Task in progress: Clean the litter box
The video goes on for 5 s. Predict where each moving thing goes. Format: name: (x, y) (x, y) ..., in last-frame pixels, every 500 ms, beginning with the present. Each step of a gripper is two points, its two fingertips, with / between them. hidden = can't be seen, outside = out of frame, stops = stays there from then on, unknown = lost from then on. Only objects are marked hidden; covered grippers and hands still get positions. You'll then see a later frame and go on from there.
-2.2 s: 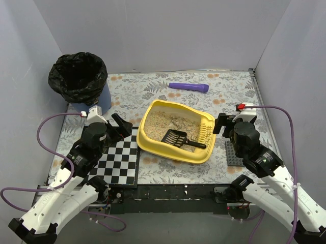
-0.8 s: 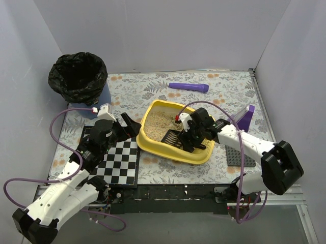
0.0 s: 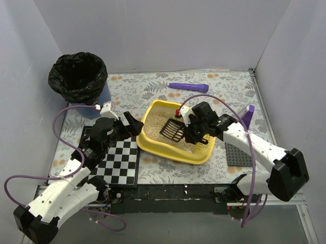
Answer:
black slotted litter scoop: (178, 132) (178, 131) (176, 131) (171, 128) (165, 119) (166, 120) (167, 122) (167, 124) (182, 117) (195, 119) (199, 124)
robot's left gripper: (127, 127)/(143, 123) (142, 120)/(155, 120) (164, 128)/(166, 128) (158, 124)/(159, 124) (150, 119)/(151, 119) (152, 120)/(152, 120) (153, 122)/(153, 122) (153, 123)/(154, 123) (137, 126)/(150, 122) (139, 134)/(149, 131) (147, 117)/(153, 117)
robot's right gripper: (186, 141)/(188, 137) (186, 137)/(189, 133) (185, 140)/(186, 135) (183, 136)/(193, 124) (195, 119)/(205, 120) (189, 117)/(195, 115) (188, 116)/(193, 114) (186, 117)/(187, 117) (197, 116)/(199, 115) (207, 117)/(209, 117) (210, 119)/(212, 119)

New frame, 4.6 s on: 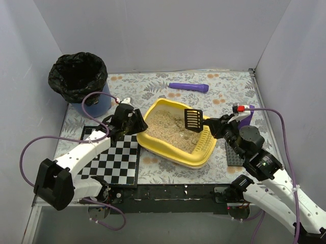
black slotted litter scoop: (198, 121) (199, 125) (196, 127) (192, 129) (191, 127) (190, 123) (196, 130) (192, 133) (182, 129) (174, 123) (172, 120)
yellow litter box: (177, 133) (181, 132) (181, 132) (181, 131) (181, 131) (181, 131) (181, 131) (181, 131) (181, 131) (181, 130) (181, 128)
robot's left gripper: (141, 128)/(147, 126) (150, 111)/(155, 112) (147, 105)/(162, 110) (143, 110)/(158, 109) (138, 122)/(154, 117) (138, 123)/(153, 118) (139, 115)/(155, 113) (143, 114)/(159, 115) (145, 118)/(160, 118) stops
robot's right gripper: (208, 118)/(210, 118) (208, 122)/(210, 122) (209, 114)/(211, 114) (196, 116)/(198, 115) (186, 118)/(188, 118) (186, 111)/(188, 111) (202, 123)/(204, 124) (199, 127)/(200, 128) (193, 127)/(194, 128) (190, 120)/(190, 122) (187, 119)/(188, 120)

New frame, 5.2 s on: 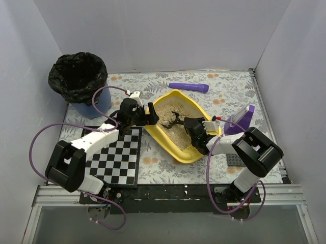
black slotted litter scoop: (172, 120) (171, 122) (171, 127) (177, 126) (183, 120) (187, 116) (190, 114) (190, 116) (189, 118) (188, 120) (187, 123)
robot's left gripper: (144, 119)/(159, 118) (144, 119)/(159, 118) (141, 117)/(156, 114) (137, 114)/(152, 110) (135, 117)/(151, 113) (136, 118)/(151, 115) (136, 119)/(152, 116) (137, 119)/(152, 116) (137, 121)/(152, 117) stops
robot's right gripper: (186, 119)/(186, 121) (180, 122)/(180, 123) (182, 128)/(183, 130) (193, 128)/(193, 130) (197, 123)/(197, 124) (203, 130)/(202, 131) (208, 123)/(207, 124) (206, 125)/(206, 126) (206, 126)/(206, 127) (205, 128)/(205, 129) (202, 129)/(202, 130)

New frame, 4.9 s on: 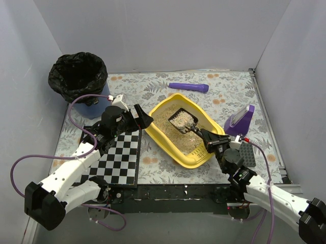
black slotted litter scoop: (186, 123) (190, 125) (191, 124) (189, 124) (189, 119) (189, 114) (188, 116) (186, 120) (189, 122) (189, 120) (189, 120)

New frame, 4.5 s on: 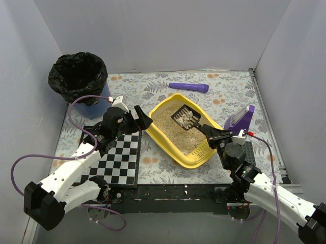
black slotted litter scoop: (190, 119) (189, 120) (188, 120) (189, 121) (190, 122) (194, 121) (196, 121) (196, 121) (195, 121) (191, 118) (188, 114)
blue bin with black liner: (83, 85) (83, 85) (83, 85) (83, 85) (83, 85) (83, 85) (95, 84) (117, 83) (139, 81) (142, 81) (142, 81)
robot's left gripper: (136, 123)/(152, 120) (137, 123)/(152, 119) (137, 124)/(152, 120) (137, 124)/(153, 121) (139, 111)/(155, 107) (97, 59)/(116, 52) (101, 70)/(108, 69) (116, 68)/(118, 68) (159, 77)/(163, 78) (150, 71)/(168, 74) (125, 95)/(143, 93)

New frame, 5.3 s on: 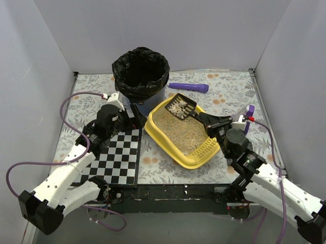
black slotted litter scoop: (185, 108) (168, 67) (154, 68) (142, 76) (164, 98) (187, 120) (198, 135) (193, 134) (189, 127) (189, 121) (192, 120)
yellow litter box: (183, 131) (183, 131) (183, 131) (183, 131) (183, 131) (183, 131) (183, 131) (183, 131) (184, 126) (184, 122) (185, 122)
robot's left gripper: (129, 121)/(146, 118) (126, 122)/(143, 118) (125, 122)/(142, 119) (124, 123)/(142, 119) (129, 124)/(146, 120) (137, 121)/(152, 116) (142, 118)/(157, 113) (144, 123)/(160, 119) (146, 123)/(162, 120) (148, 120)/(158, 119) (151, 115)/(161, 116)
robot's right gripper: (201, 113)/(201, 114) (186, 72)/(186, 73) (160, 67)/(162, 67) (145, 79)/(146, 77) (164, 56)/(166, 55) (206, 99)/(208, 100) (213, 133)/(214, 134) (208, 130)/(209, 131) (199, 121)/(201, 122) (196, 118)/(197, 119) (201, 119)/(203, 120)

